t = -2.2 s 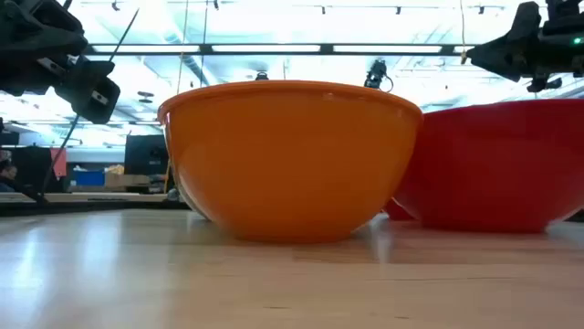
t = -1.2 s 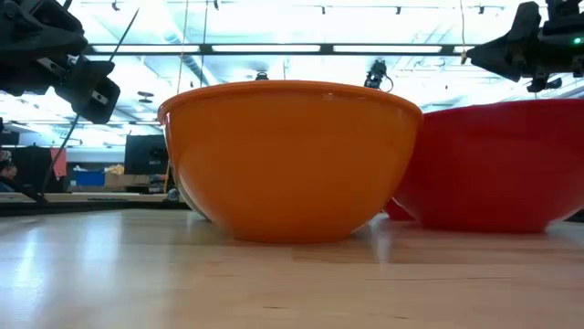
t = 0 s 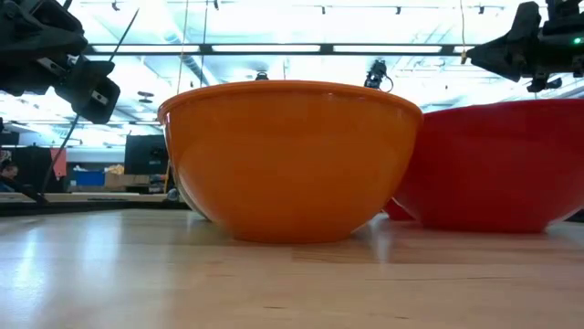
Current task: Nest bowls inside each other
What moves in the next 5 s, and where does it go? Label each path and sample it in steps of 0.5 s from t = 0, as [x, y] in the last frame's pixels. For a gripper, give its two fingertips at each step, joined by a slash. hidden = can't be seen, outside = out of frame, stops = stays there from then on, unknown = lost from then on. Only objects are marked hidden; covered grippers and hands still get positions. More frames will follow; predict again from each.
orange bowl: [290, 161] [290, 161] [290, 161] [290, 161] [290, 161] [290, 161] [290, 161] [294, 161] [296, 140] [297, 63] [381, 32]
robot's left gripper: [108, 66]/[77, 43] [110, 67]/[81, 43] [126, 7]/outside [160, 34]/[155, 15] [185, 50]/[178, 35] [186, 39]/[176, 22] [181, 40]/[173, 21] [178, 43]/[171, 22] [172, 52]/[166, 33] [167, 25]/[159, 4] [190, 56]/[186, 38]
robot's right gripper: [467, 53]/[471, 59] [467, 51]/[471, 58] outside/[481, 9] outside/[406, 5] [329, 48]/[325, 53] [352, 71]/[329, 80] [394, 68]/[356, 81] [391, 149]/[367, 146] [386, 154]/[385, 154] [361, 71]/[360, 71] outside

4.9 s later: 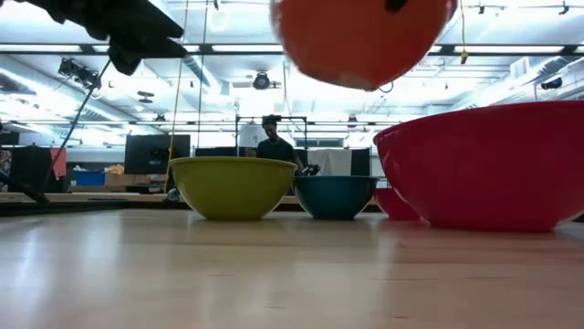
orange bowl: [363, 20] [452, 77] [505, 111] hidden hidden hidden hidden hidden hidden hidden hidden
lime green bowl: [233, 187] [233, 187] [231, 186] [228, 184] [224, 181] [344, 42] [439, 62] hidden hidden hidden hidden
robot's left gripper: [187, 52]/[183, 35] [208, 79]/[205, 63] [222, 140]/[218, 138] [222, 176]/[218, 181] [219, 172]/[219, 173] [348, 18]/[348, 18] [452, 40]/[452, 40] [471, 119]/[472, 120] [421, 92]/[420, 91] [335, 121]/[334, 124] [325, 176]/[324, 182]
robot's right gripper: [391, 11]/[391, 11] [513, 48]/[512, 48] [542, 113]/[530, 115] [531, 46]/[503, 67] [507, 15]/[485, 33] outside outside outside outside outside outside

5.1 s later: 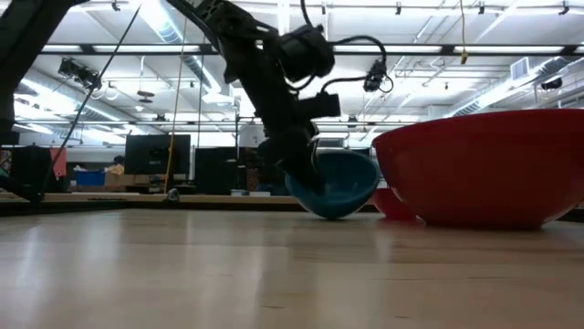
teal bowl: [332, 185] [329, 189] [335, 197] [336, 197] [337, 186] [342, 128] [420, 122] [472, 124] [484, 133] hidden hidden
robot's left gripper: [323, 188]/[321, 194] [322, 180]/[321, 186] [315, 160]/[313, 165] [306, 173]/[301, 180] [311, 186]/[310, 187] [332, 122]/[332, 122] [423, 64]/[423, 64] [441, 134]/[441, 136] [425, 116]/[422, 128] [335, 121]/[328, 129] [265, 61]/[260, 56]
robot's right gripper: outside outside outside outside outside outside outside outside outside outside [435, 80]/[434, 85]

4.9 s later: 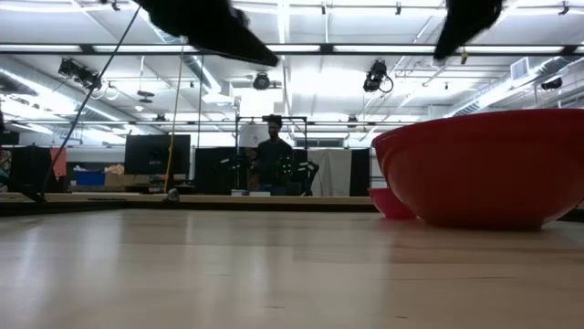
small pink bowl: [400, 204] [400, 204] [400, 204] [400, 204] [393, 201] [374, 150] [407, 92] hidden hidden hidden hidden
robot's left gripper: [279, 63]/[275, 61] [250, 53]/[243, 44] [230, 100]/[217, 102] [217, 146]/[207, 150] [217, 151]/[208, 154] [208, 140]/[198, 142] [207, 127]/[198, 127] [208, 90]/[204, 89] [156, 44]/[150, 35] [147, 56]/[138, 42] [150, 71]/[139, 57]
robot's right gripper: [436, 50]/[435, 58] [413, 115]/[415, 115] [370, 144]/[373, 145] [380, 176]/[381, 175] [389, 206]/[388, 205] [375, 170]/[375, 170] [376, 93]/[376, 94] [453, 172]/[451, 173] [421, 124]/[418, 130] [433, 67]/[428, 77] [450, 24]/[446, 39]

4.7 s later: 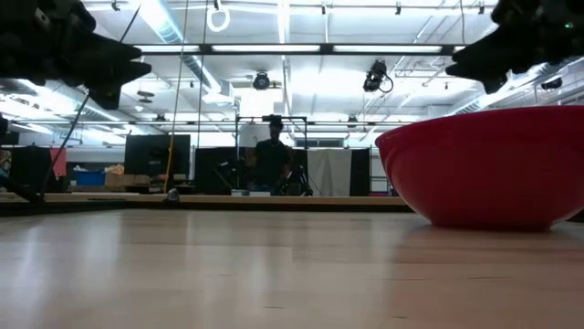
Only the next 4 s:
robot's left gripper: [149, 68]/[140, 55] [144, 63]/[130, 48] [142, 50]/[127, 36] [140, 44]/[125, 33] [140, 41]/[124, 28] stops
robot's right gripper: [448, 60]/[443, 71] [449, 39]/[445, 52] [445, 49]/[443, 62] stops

